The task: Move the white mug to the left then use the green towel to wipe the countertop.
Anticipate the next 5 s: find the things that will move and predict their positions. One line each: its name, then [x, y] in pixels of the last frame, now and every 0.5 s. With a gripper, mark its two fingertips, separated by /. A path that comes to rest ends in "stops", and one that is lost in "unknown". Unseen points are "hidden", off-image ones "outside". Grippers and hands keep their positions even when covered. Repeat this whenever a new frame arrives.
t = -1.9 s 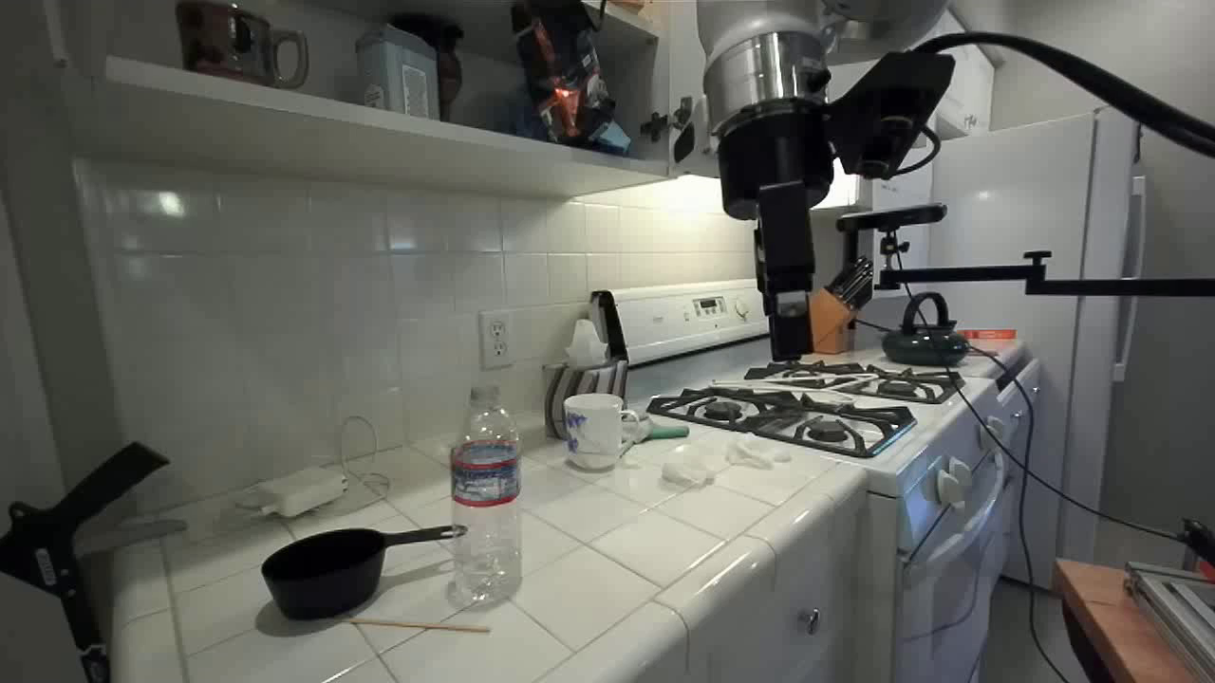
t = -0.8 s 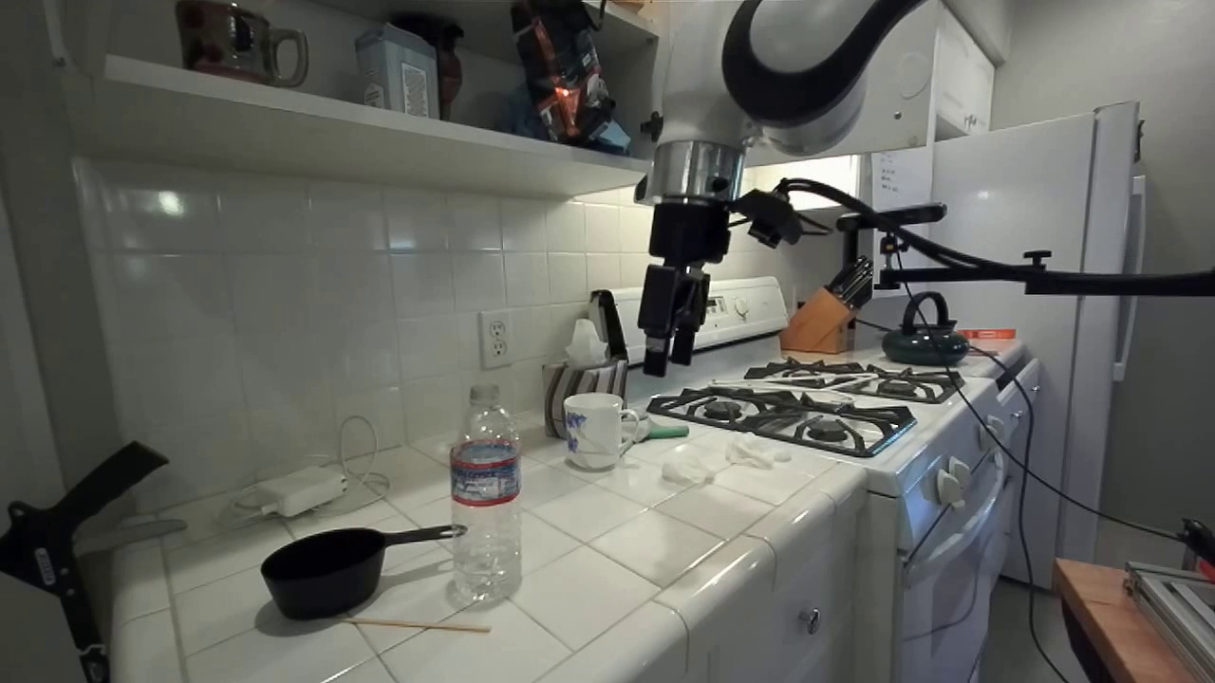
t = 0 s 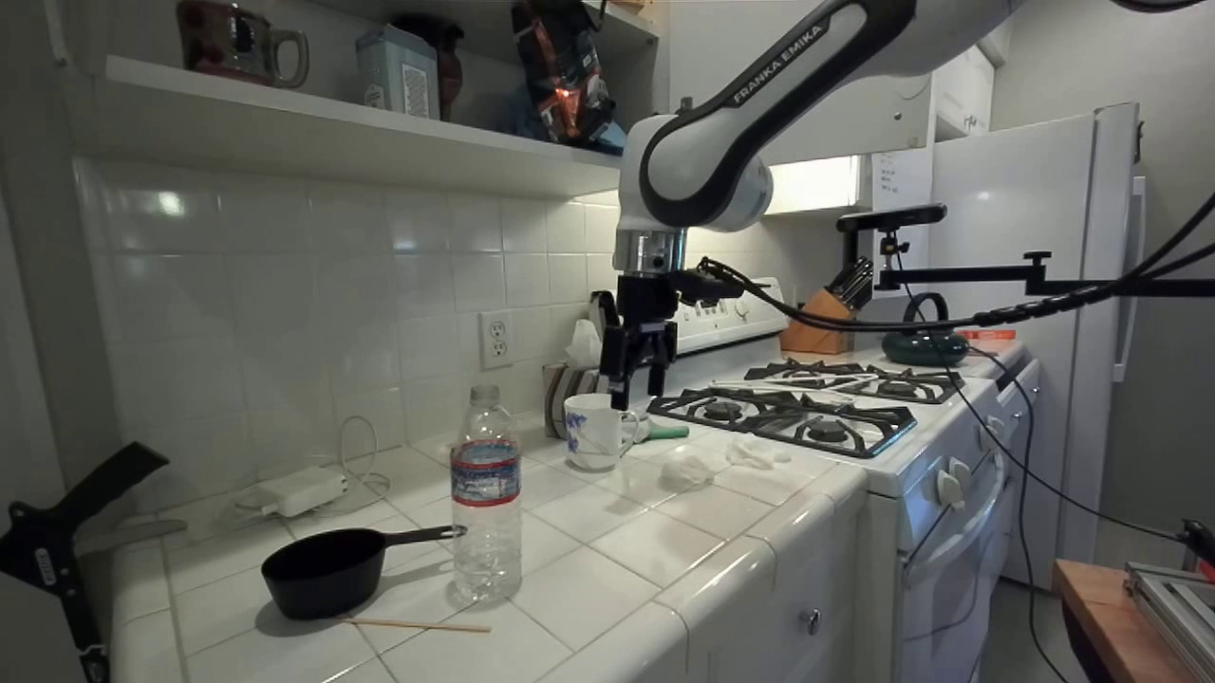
white mug with blue flowers: [600, 431] [600, 431] [600, 431] [600, 431] [600, 431] [600, 431] [592, 432] [582, 436] [558, 420] [525, 419] [495, 427]
gripper: [655, 395]/[622, 409] [660, 394]/[626, 408] [652, 398]/[624, 414] [646, 407]/[625, 425] [638, 417]/[623, 430] [629, 426]/[624, 431] [621, 423]/[618, 426] [612, 426]/[609, 429] [593, 415]/[591, 419] [557, 391]/[554, 396] [523, 411]/[520, 416]

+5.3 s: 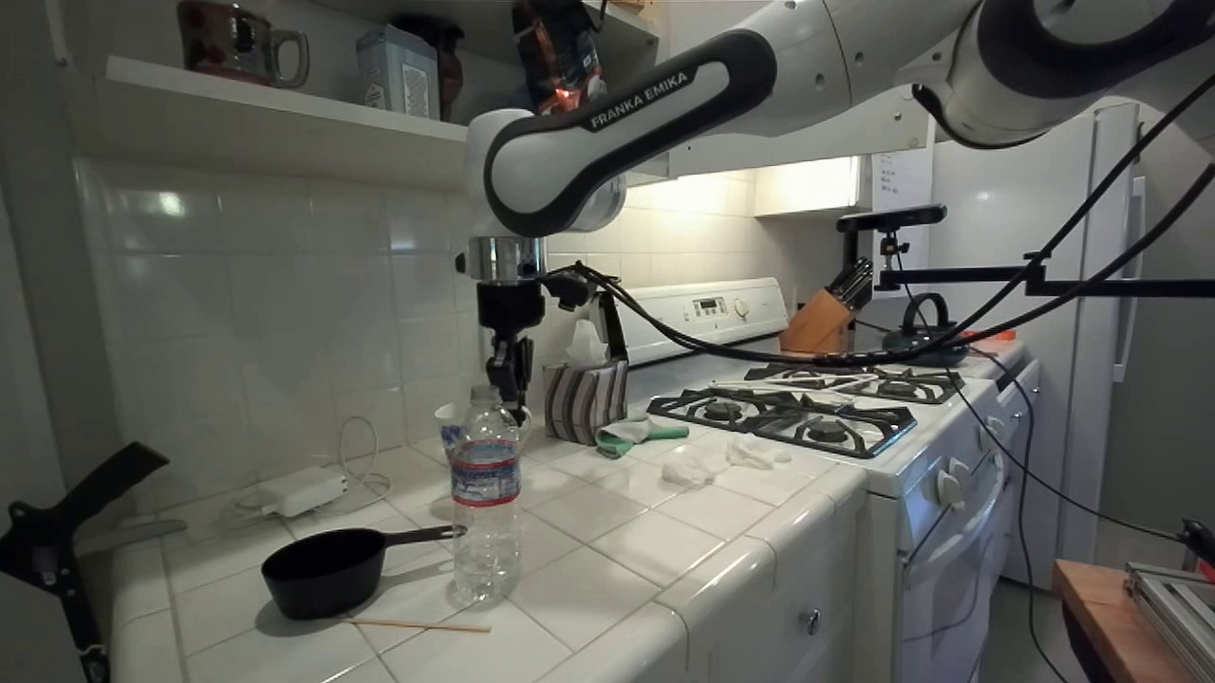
white mug with blue flowers: [480, 434] [480, 440] [448, 457] [423, 471] [411, 475] [399, 478] [391, 480] stops
gripper: [518, 419]/[515, 424] [520, 422]/[517, 427] [495, 437]/[492, 443] [474, 450]/[471, 457] [460, 455]/[457, 462] [448, 462]/[444, 469] [437, 466]/[433, 473] [436, 454]/[424, 472] [440, 429]/[414, 462] [491, 441]/[459, 470] [585, 444]/[553, 469]

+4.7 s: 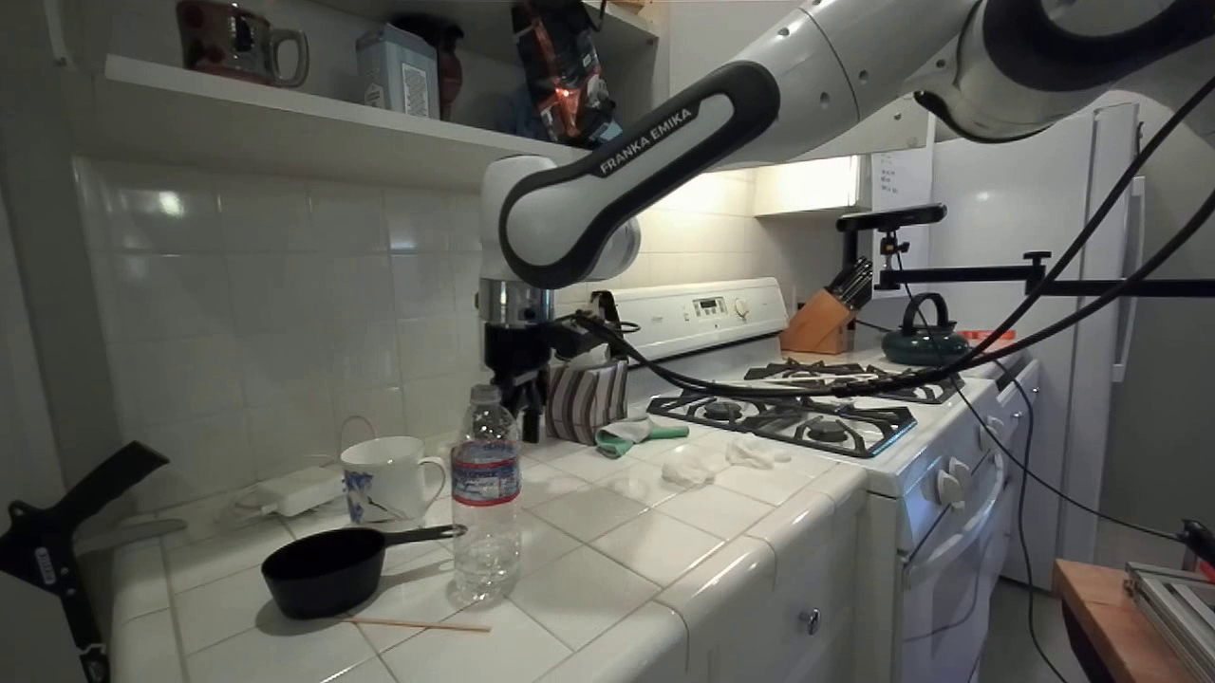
green towel: [634, 438] [634, 438] [634, 438] [636, 438] [639, 438] [643, 438] [645, 444] [618, 460] [605, 473] [600, 483] [609, 494]
gripper: [529, 442]/[497, 469] [629, 445]/[599, 469] [627, 437]/[598, 461] [631, 423]/[599, 446] [635, 421]/[602, 443] [632, 430]/[613, 442] [630, 444]/[625, 448] [606, 460]/[604, 465] [593, 479]/[594, 484] [591, 485]/[591, 490] [596, 499]/[596, 506]

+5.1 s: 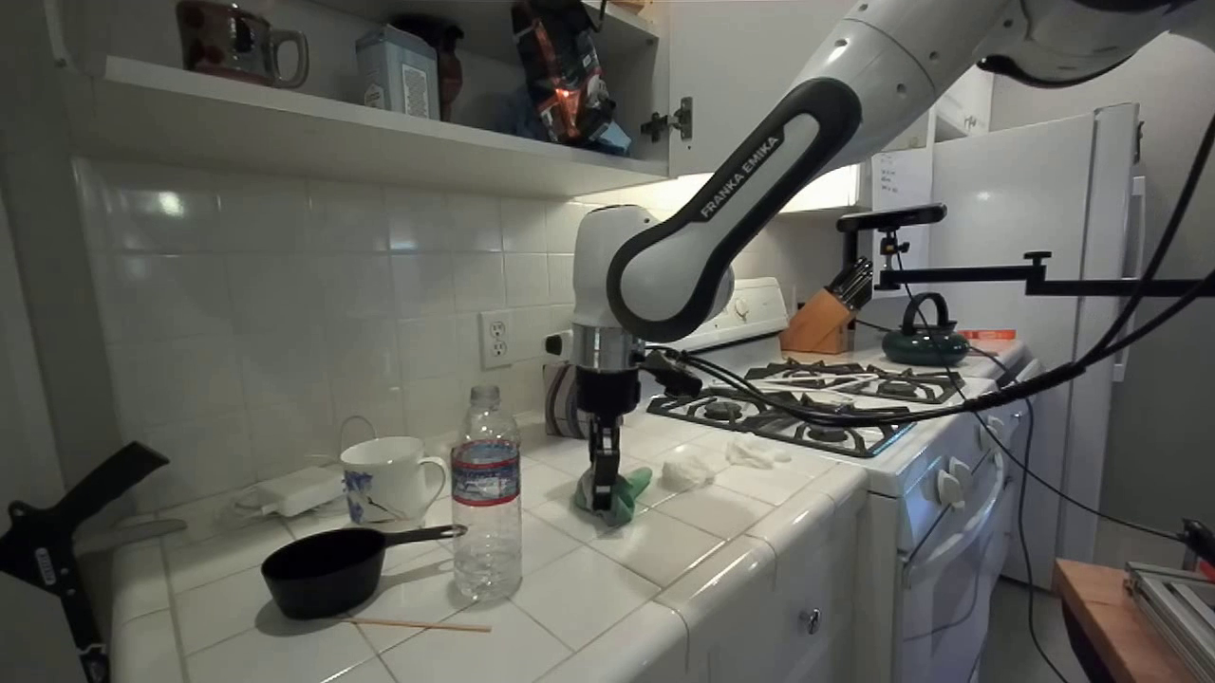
green towel: [611, 495] [654, 494] [679, 489] [715, 467] [738, 457] [739, 459] [707, 464] [671, 466] [660, 463] [670, 461] [675, 458]
crumpled white tissue: [687, 469] [690, 467] [694, 464] [725, 449] [749, 443] stops
gripper: [602, 501]/[603, 508] [662, 502]/[661, 509] [678, 493]/[675, 498] [714, 474]/[709, 478] [740, 463]/[733, 465] [735, 462]/[729, 467] [693, 471]/[689, 479] [641, 468]/[638, 475] [641, 469]/[637, 473] [650, 465]/[645, 468] [656, 460]/[651, 464]

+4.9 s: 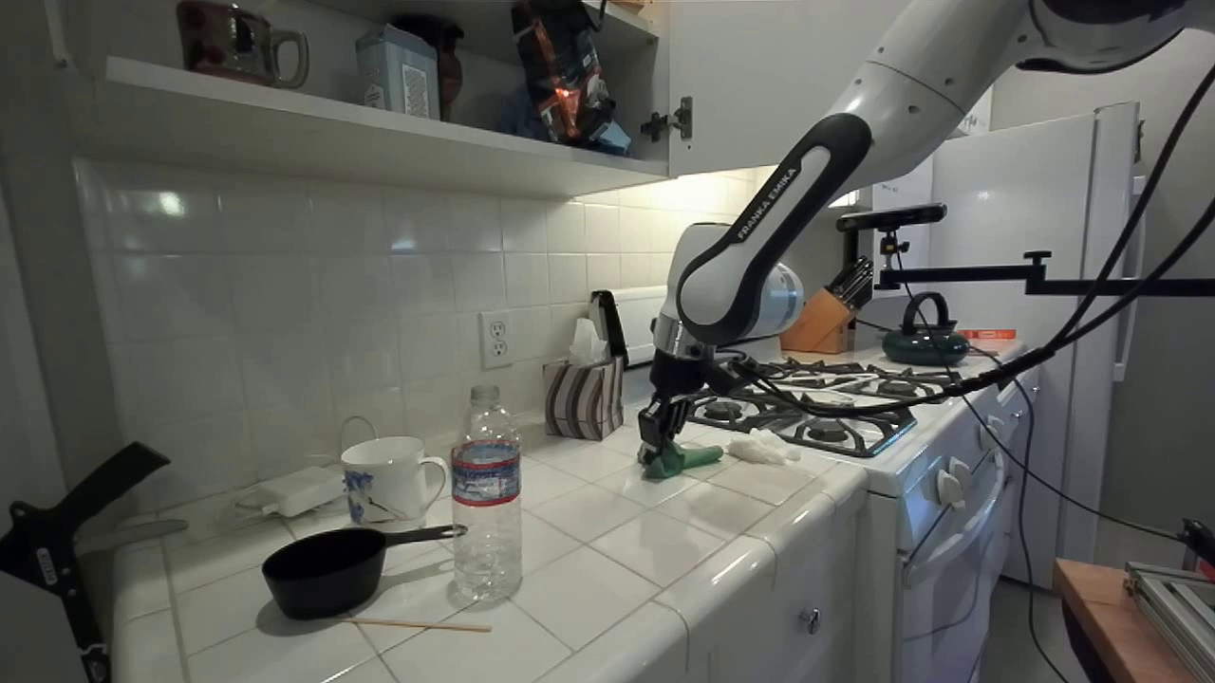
green towel: [676, 459] [672, 454] [650, 462] [626, 471] [590, 487] [580, 495] [605, 489] [606, 490] [650, 483] [703, 473] [731, 471]
gripper: [658, 462]/[653, 465] [654, 454]/[648, 457] [659, 444]/[653, 447] [630, 456]/[625, 460] [571, 488]/[569, 494] [561, 504]/[560, 511] [599, 493]/[599, 500] [598, 495]/[598, 502] [630, 493]/[626, 500] [706, 470]/[701, 476] [737, 470]/[732, 475]

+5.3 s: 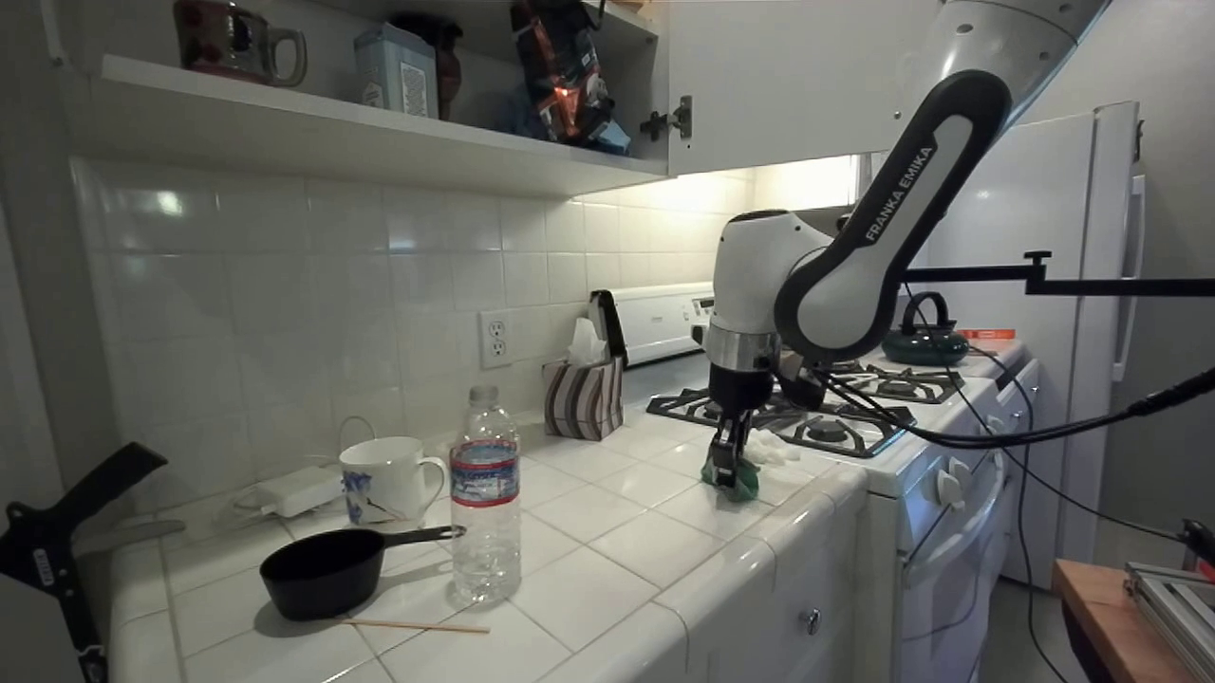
green towel: [731, 476] [682, 520] [649, 544] [688, 515] [723, 492] [731, 486] [754, 476] [753, 463] [726, 455] [703, 451] [680, 446]
gripper: [728, 479]/[725, 486] [662, 538]/[664, 549] [638, 557]/[642, 570] [689, 522]/[691, 532] [721, 499]/[720, 508] [721, 495]/[720, 503] [752, 479]/[748, 485] [760, 466]/[754, 470] [707, 454]/[699, 457] [671, 448]/[663, 449] [663, 445]/[655, 447]

